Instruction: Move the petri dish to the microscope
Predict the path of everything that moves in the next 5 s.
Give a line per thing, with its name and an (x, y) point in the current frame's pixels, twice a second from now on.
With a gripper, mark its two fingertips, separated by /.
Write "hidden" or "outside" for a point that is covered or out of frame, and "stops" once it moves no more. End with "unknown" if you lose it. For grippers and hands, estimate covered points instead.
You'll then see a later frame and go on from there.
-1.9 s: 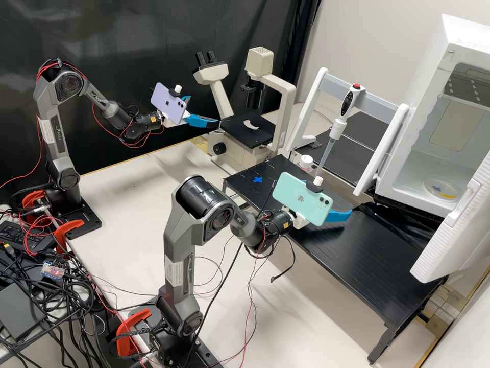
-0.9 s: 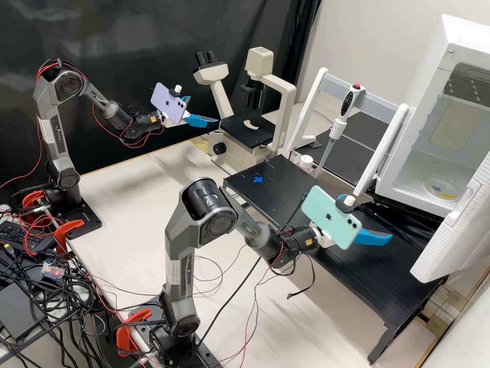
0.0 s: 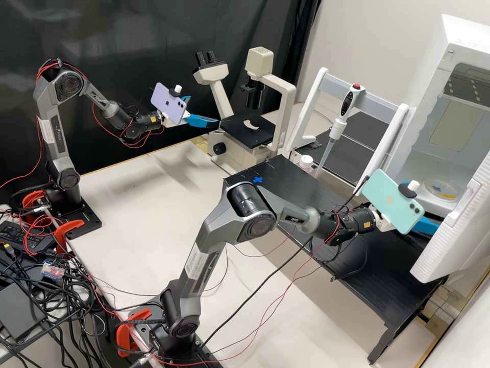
clear petri dish: (442, 188) (442, 188) (442, 188) (442, 188) (442, 188) (442, 188) (442, 188) (442, 187) (442, 190) (441, 195) (439, 200)
robot's right gripper: (450, 228)/(413, 188) (454, 206)/(415, 170) (460, 207)/(419, 176) (466, 207)/(424, 176) (467, 204)/(425, 172) (458, 199)/(431, 179) (458, 200)/(431, 179) (459, 200)/(432, 179) (459, 199)/(431, 179) (460, 203)/(432, 183) (463, 212)/(434, 189)

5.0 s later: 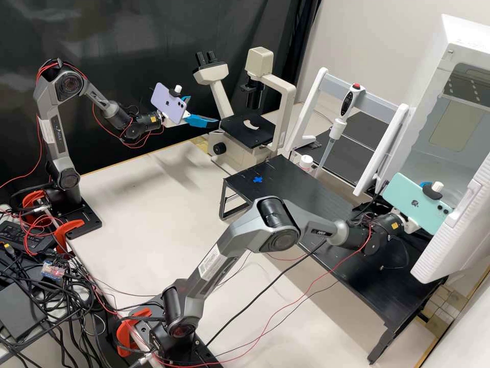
clear petri dish: (439, 200) (402, 199) (354, 187) (293, 159) (254, 140) (241, 131) (243, 126) (246, 122) (248, 116) stops
robot's right gripper: (463, 212)/(434, 189) (434, 212)/(404, 188) (365, 206)/(336, 185) (302, 166)/(271, 155) (268, 140)/(238, 135) (252, 135)/(224, 134) (262, 129)/(235, 126) (263, 127)/(236, 124) (265, 120)/(239, 117) stops

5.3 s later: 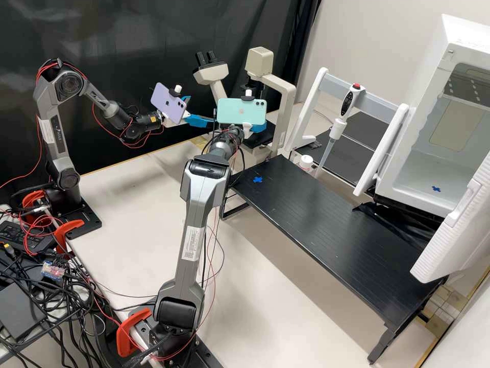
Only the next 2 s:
robot's right gripper: (265, 122)/(240, 118) (272, 122)/(233, 116) (268, 122)/(229, 116) (270, 133)/(230, 125) (272, 140)/(229, 132)

